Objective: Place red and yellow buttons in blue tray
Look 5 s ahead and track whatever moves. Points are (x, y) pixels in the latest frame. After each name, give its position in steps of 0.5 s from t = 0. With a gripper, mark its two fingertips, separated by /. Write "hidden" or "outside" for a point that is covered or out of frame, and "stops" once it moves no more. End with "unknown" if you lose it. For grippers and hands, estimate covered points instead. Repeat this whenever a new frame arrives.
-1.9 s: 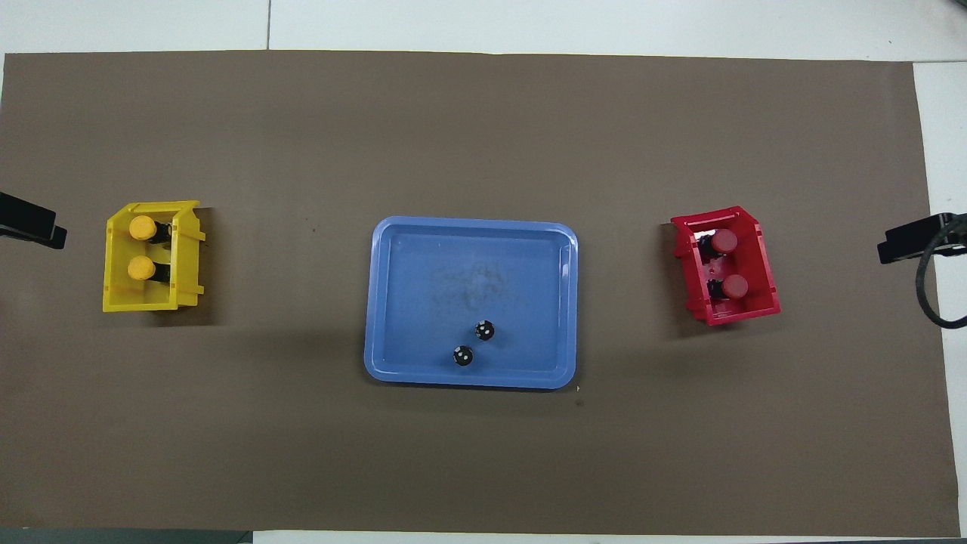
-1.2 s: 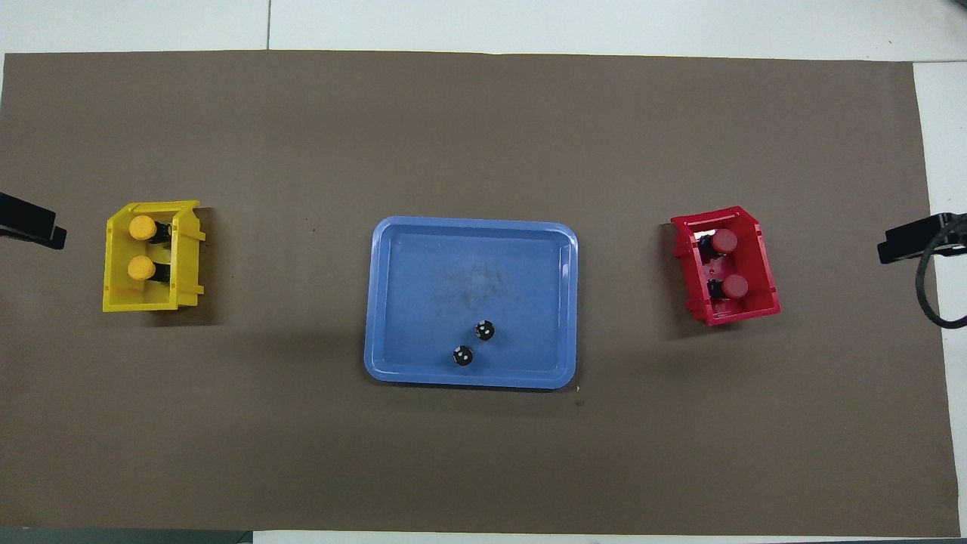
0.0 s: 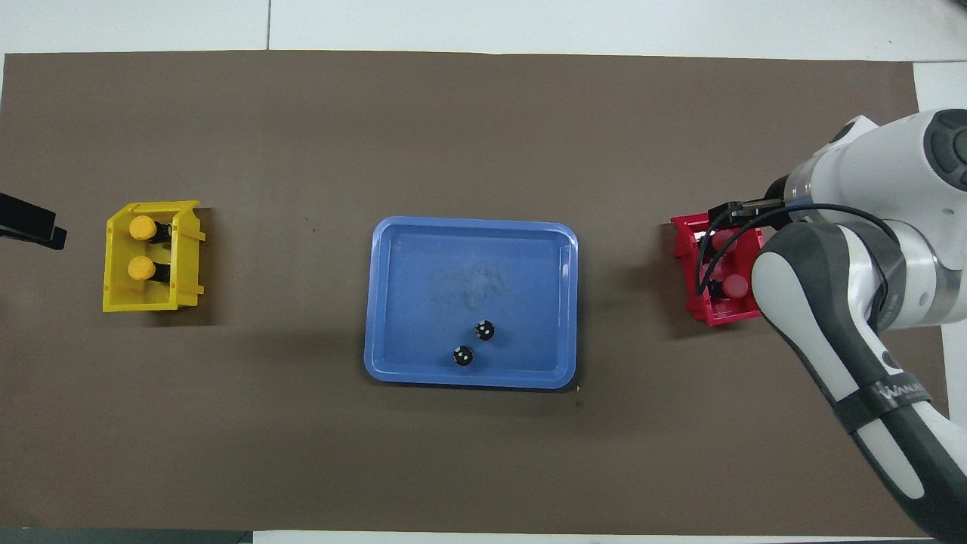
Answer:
red button: (719, 243) (719, 243) hidden hidden hidden hidden hidden hidden hidden (488, 278) (488, 278)
yellow button: (148, 230) (148, 230) (148, 230) (148, 230) (148, 230) (148, 230) (148, 230) (148, 230) (148, 230) (148, 230) (131, 220)
robot's left gripper: (53, 238)/outside (53, 238)/outside (53, 238)/outside (53, 238)/outside (53, 238)/outside (55, 239)/outside (67, 228)/outside (109, 215)/(61, 217) (146, 215)/(103, 216) (163, 229)/(123, 231) (141, 220)/(118, 221)
robot's right gripper: (771, 218)/(717, 222) (756, 227)/(712, 230) (746, 230)/(704, 232) (739, 235)/(703, 238) (737, 235)/(712, 237) (718, 196)/(689, 197) (521, 238)/(494, 235) (499, 261)/(474, 259) (517, 268)/(473, 263) (711, 222)/(644, 225) (796, 258)/(739, 269)

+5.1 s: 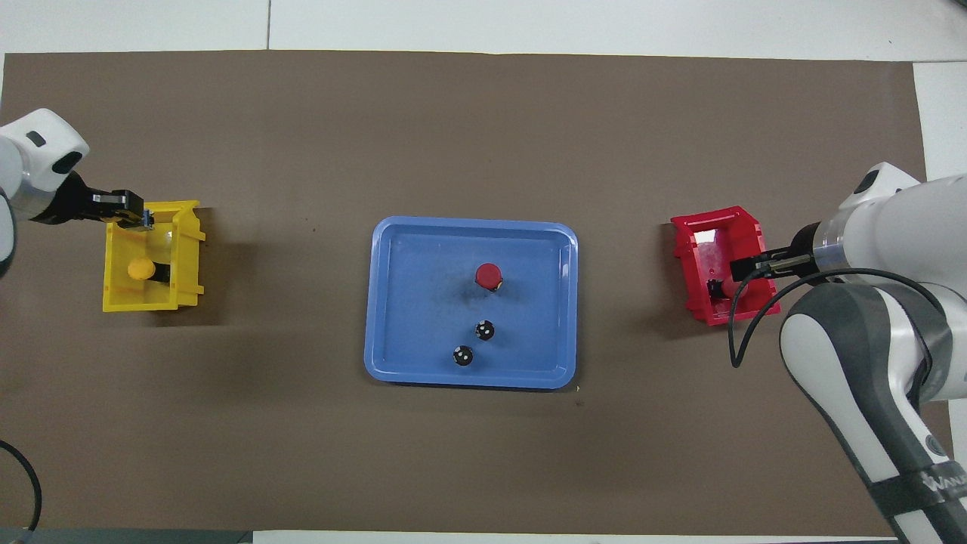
red button: (730, 287) (730, 287) (730, 287) (730, 287) (731, 286) (739, 283) hidden hidden hidden hidden (544, 286)
yellow button: (127, 218) (270, 222) hidden hidden (438, 269) stops
yellow button: (147, 269) hidden hidden (147, 269) (147, 269) hidden (147, 269) (147, 269) (147, 269) (157, 258) (204, 231)
robot's left gripper: (126, 211)/(102, 212) (276, 209)/(251, 213) (415, 269)/(392, 272) (442, 271)/(420, 274) (453, 257)/(398, 267) (280, 219)/(217, 225) (139, 244)/(81, 245) (141, 269)/(102, 268) (151, 266)/(113, 265) (144, 265)/(119, 266) (196, 218)/(166, 222)
robot's right gripper: (792, 258)/(738, 268) (767, 262)/(724, 267) (757, 266)/(716, 272) (753, 276)/(713, 281) (747, 282)/(715, 286) (757, 271)/(732, 275) (641, 225)/(612, 224) (566, 264)/(540, 263) (559, 278)/(533, 277) (568, 280)/(526, 279) (715, 229)/(645, 217)

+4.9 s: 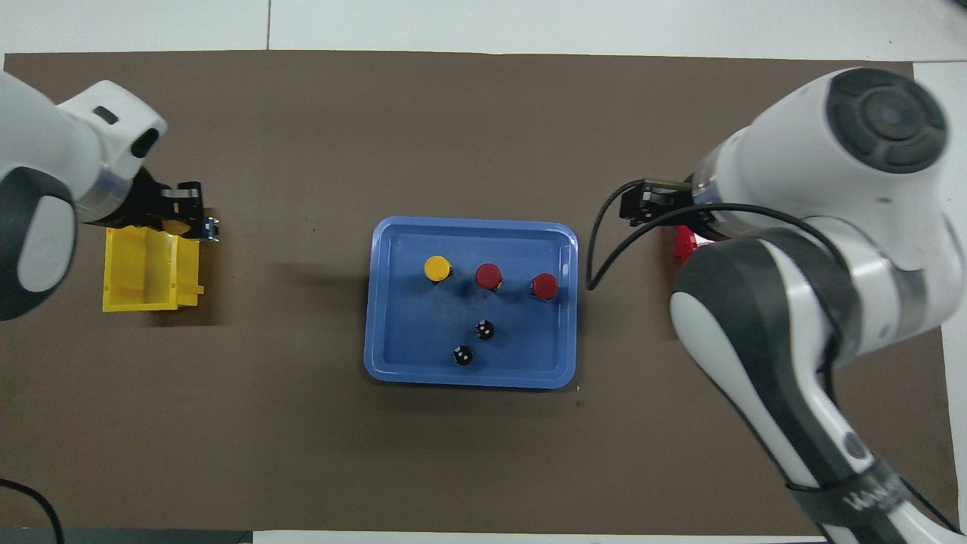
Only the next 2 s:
yellow button: (184, 228) (354, 255) (388, 263) (393, 270) (393, 270)
robot's left gripper: (171, 219)/(141, 222) (369, 246)/(342, 249) (396, 254)/(371, 257) (404, 258)/(358, 263) (296, 229)/(228, 239)
robot's right gripper: (690, 231)/(623, 220) (894, 256)/(807, 242) (941, 252)/(856, 243) (936, 251)/(853, 243) (934, 256)/(851, 249)

